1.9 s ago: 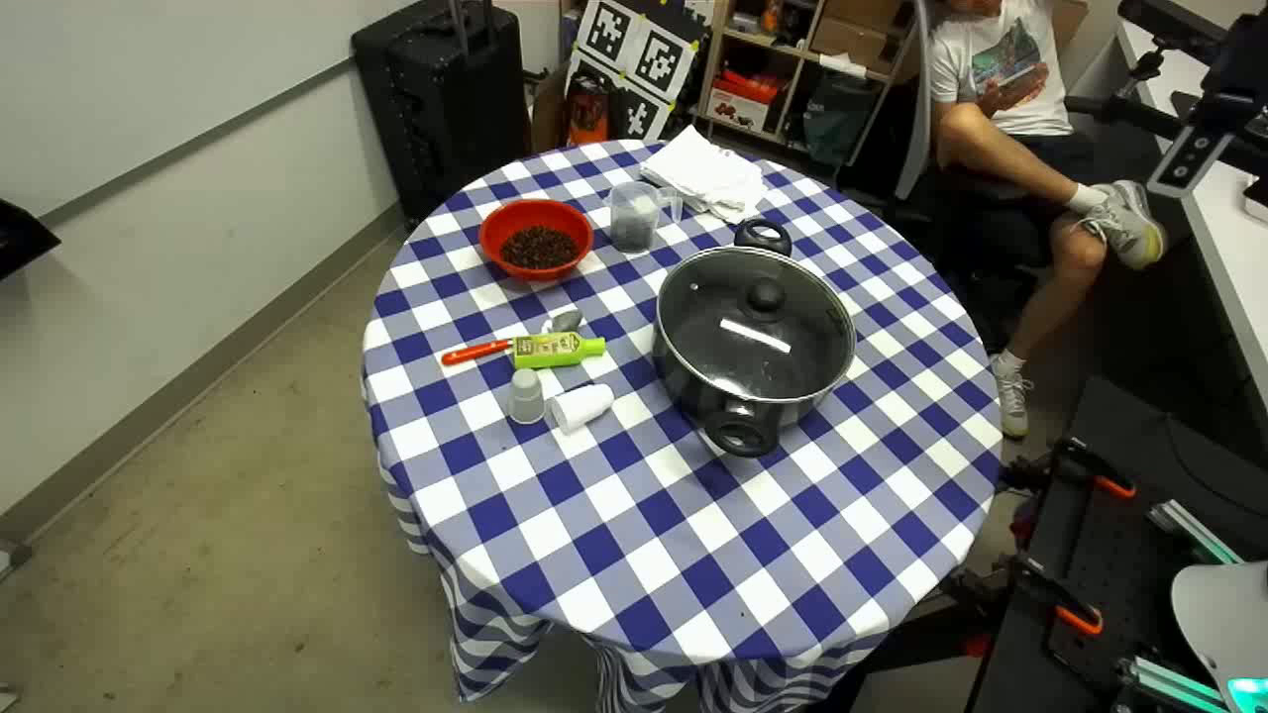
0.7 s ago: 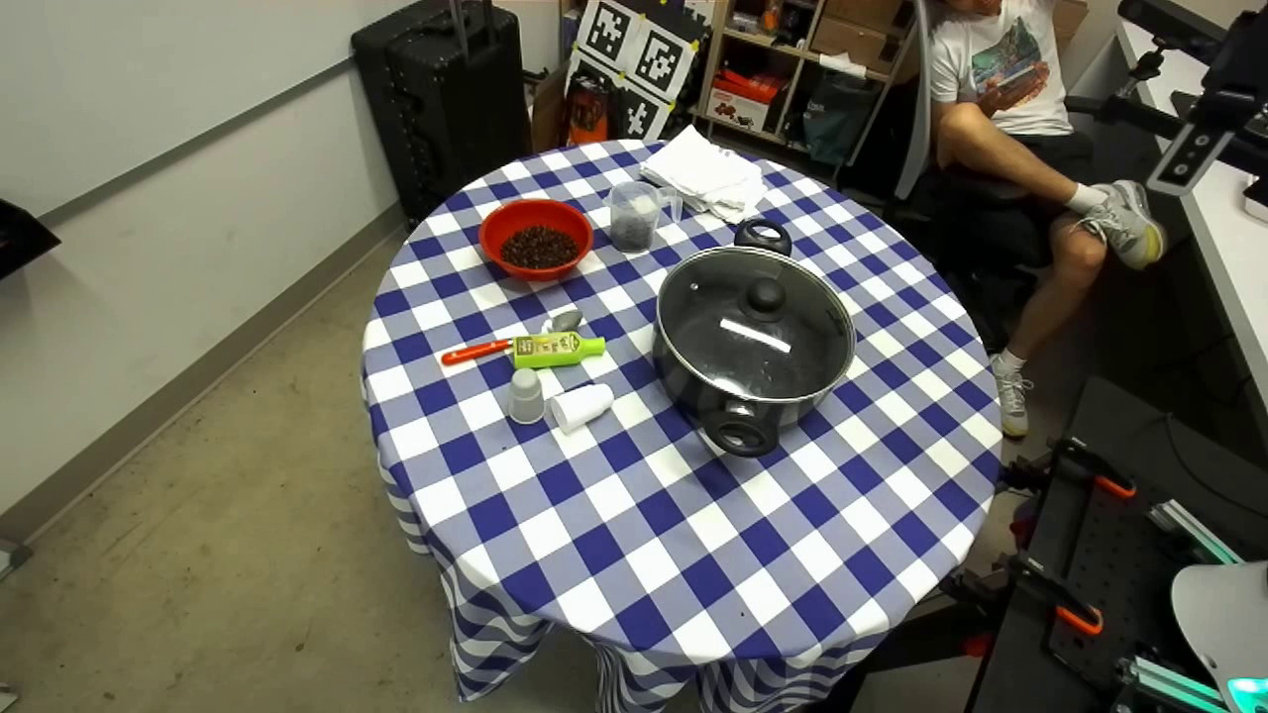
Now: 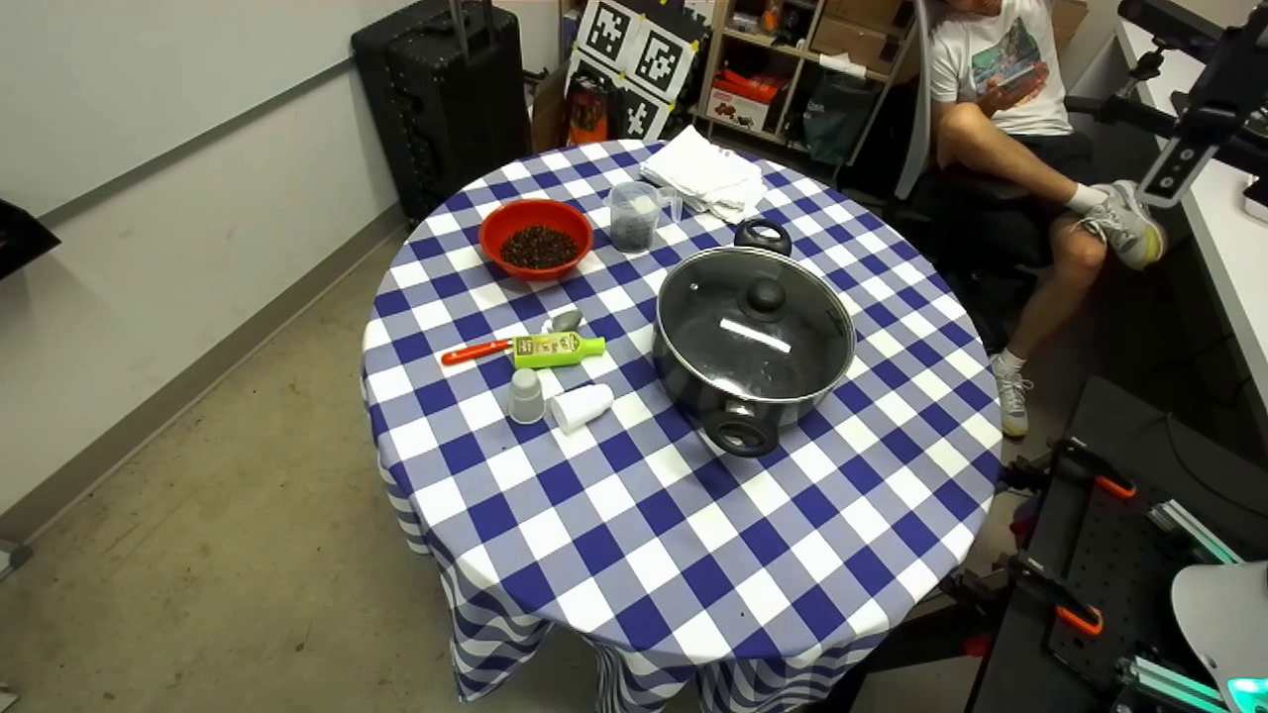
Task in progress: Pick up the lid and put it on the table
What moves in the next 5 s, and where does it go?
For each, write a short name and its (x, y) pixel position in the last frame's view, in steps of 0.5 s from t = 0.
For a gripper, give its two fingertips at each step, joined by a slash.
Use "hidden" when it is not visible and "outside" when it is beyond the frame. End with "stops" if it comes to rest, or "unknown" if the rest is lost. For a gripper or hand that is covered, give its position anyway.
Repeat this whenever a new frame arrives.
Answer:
gripper: (1158, 184)/(1147, 202) (1003, 235)/(975, 263) (867, 283)/(836, 326) (816, 303)/(786, 356) (763, 283)/(727, 333) (752, 240)/(711, 283) (777, 245)/(737, 286) (791, 260)/(750, 301) (785, 275)/(743, 314) (784, 275)/(744, 309) (775, 286)/(752, 306)

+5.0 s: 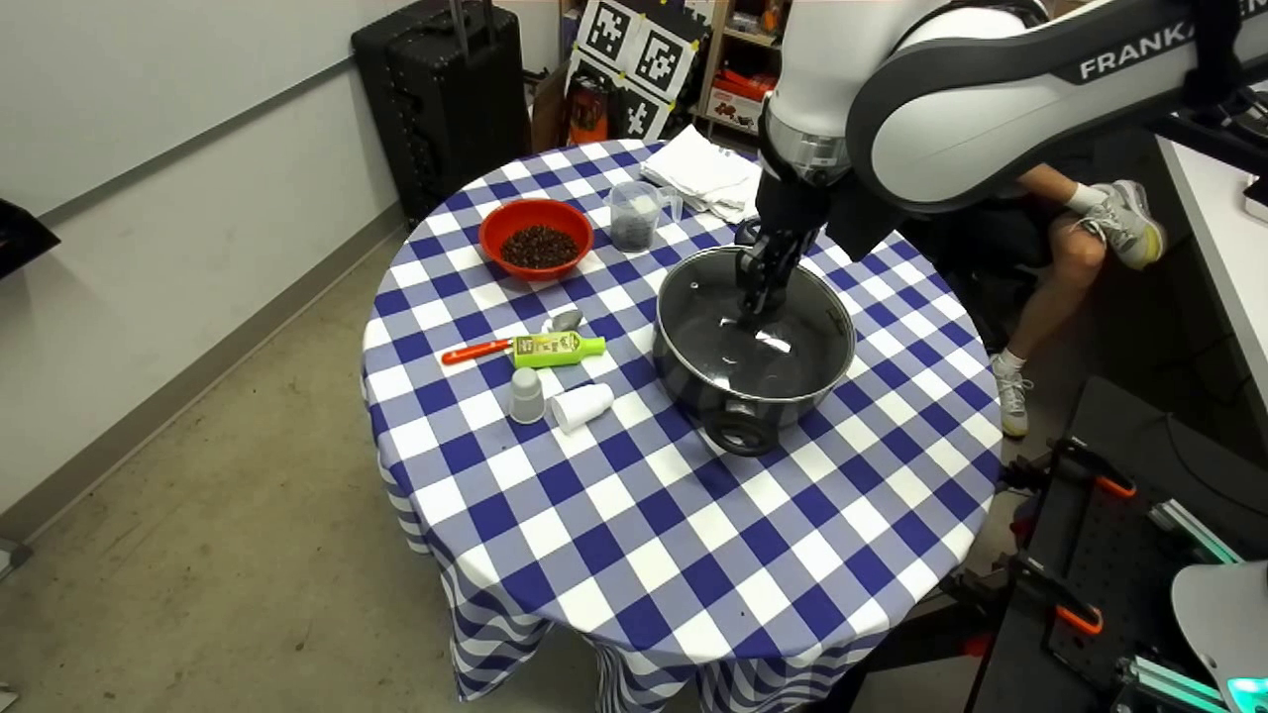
glass lid with black knob: (755, 323) (762, 333) (772, 338) (802, 290) (835, 205) (863, 177) (880, 168) (886, 193) (888, 225) (882, 252) (873, 266)
gripper: (775, 286)/(752, 306) (775, 287)/(753, 306) (792, 302)/(772, 324) (830, 239)/(808, 259) (871, 160)/(844, 167) (903, 140)/(873, 140) (914, 147)/(884, 140) (918, 174)/(888, 166) (915, 209)/(885, 202) (909, 238)/(879, 231) (898, 252)/(870, 246)

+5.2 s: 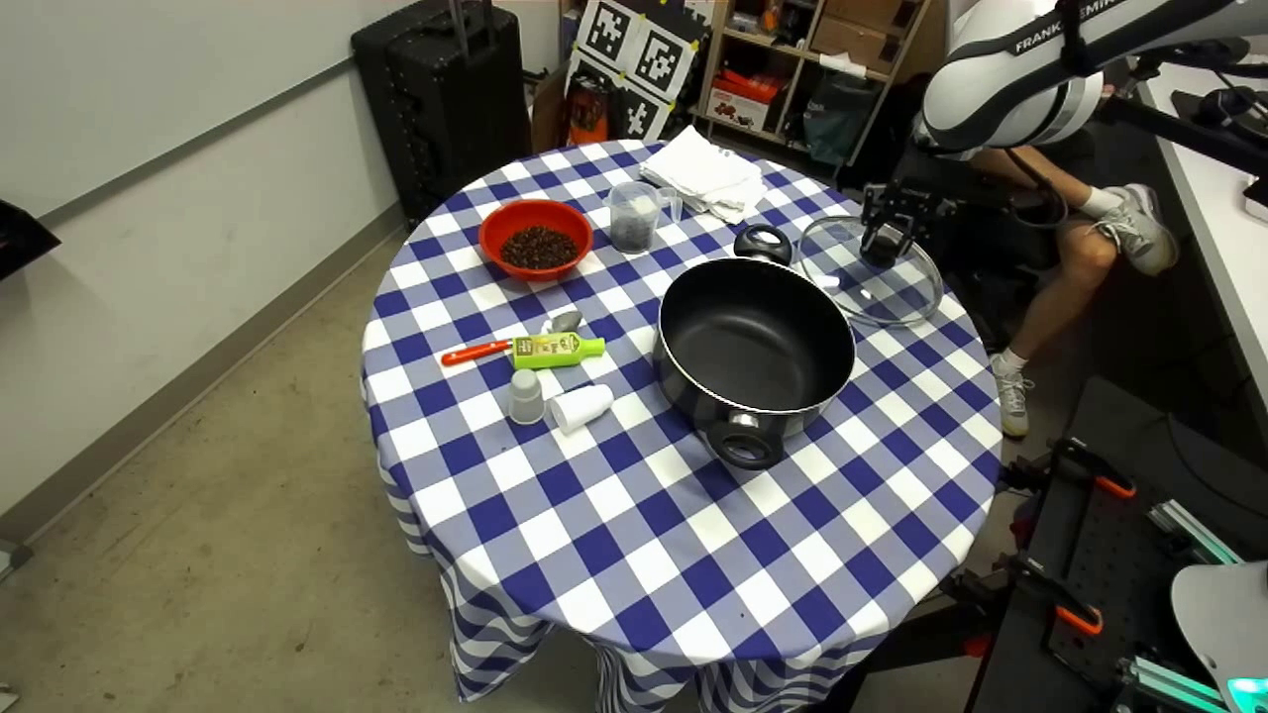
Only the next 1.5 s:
gripper: (894, 255)/(867, 249) (896, 257)/(860, 249) (898, 246)/(845, 234) (913, 221)/(859, 217)

